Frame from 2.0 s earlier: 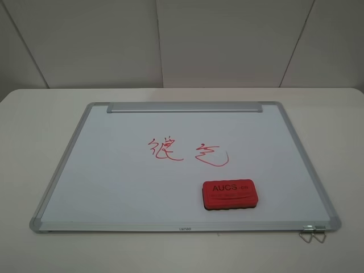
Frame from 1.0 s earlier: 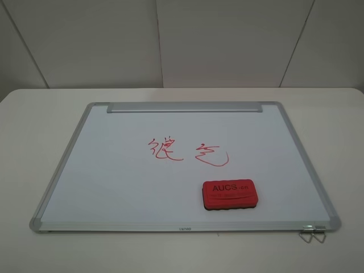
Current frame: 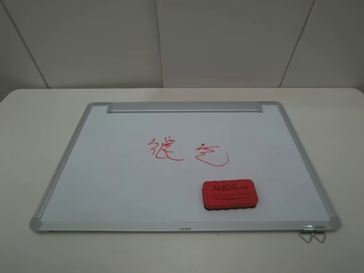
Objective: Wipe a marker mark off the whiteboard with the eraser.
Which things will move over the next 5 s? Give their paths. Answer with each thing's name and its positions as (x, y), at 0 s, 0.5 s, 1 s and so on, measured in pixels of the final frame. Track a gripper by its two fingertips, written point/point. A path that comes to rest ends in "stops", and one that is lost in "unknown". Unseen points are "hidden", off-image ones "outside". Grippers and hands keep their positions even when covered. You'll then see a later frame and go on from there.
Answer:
red whiteboard eraser: (230, 195) (230, 195) (230, 195) (230, 195) (230, 195) (230, 195) (230, 195) (230, 195) (230, 195) (229, 191) (222, 179)
black robot gripper: outside outside outside outside (238, 202)/(240, 163) (237, 210)/(236, 169) (242, 215)/(239, 174) (243, 216)/(240, 175) (241, 213)/(238, 177) (236, 205)/(235, 179) (228, 193)/(229, 168)

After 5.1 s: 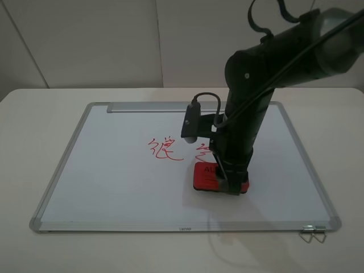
red whiteboard eraser: (221, 177) (191, 166) (161, 154) (155, 155) (162, 151) (175, 138) (171, 140) (152, 154) (146, 161) (154, 157) (160, 152)
black robot gripper: (226, 191)/(228, 166) (189, 176)/(200, 158) (151, 161)/(172, 150) (144, 161)/(168, 152) (152, 158)/(175, 148) (167, 145)/(186, 135) (163, 147)/(183, 136) (145, 162)/(165, 150) (138, 171)/(159, 157) (147, 167)/(167, 152) (155, 162)/(172, 146)

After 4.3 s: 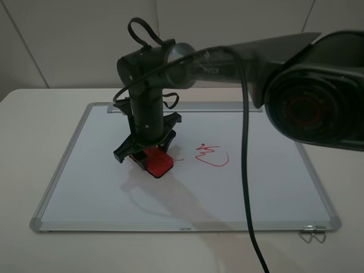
red whiteboard eraser: (151, 159) (158, 154) (165, 149) (167, 141) (166, 132) (190, 132) (249, 152) (281, 173) (282, 179) (281, 182) (279, 184)
black robot gripper: (144, 169)/(164, 154) (152, 164)/(170, 148) (160, 158)/(176, 143) (162, 151)/(179, 135) (160, 142)/(179, 126) (182, 141)/(203, 127) (237, 157)/(265, 150) (267, 178)/(298, 172) (271, 179)/(303, 175) (280, 166)/(319, 162) (288, 153)/(334, 149)

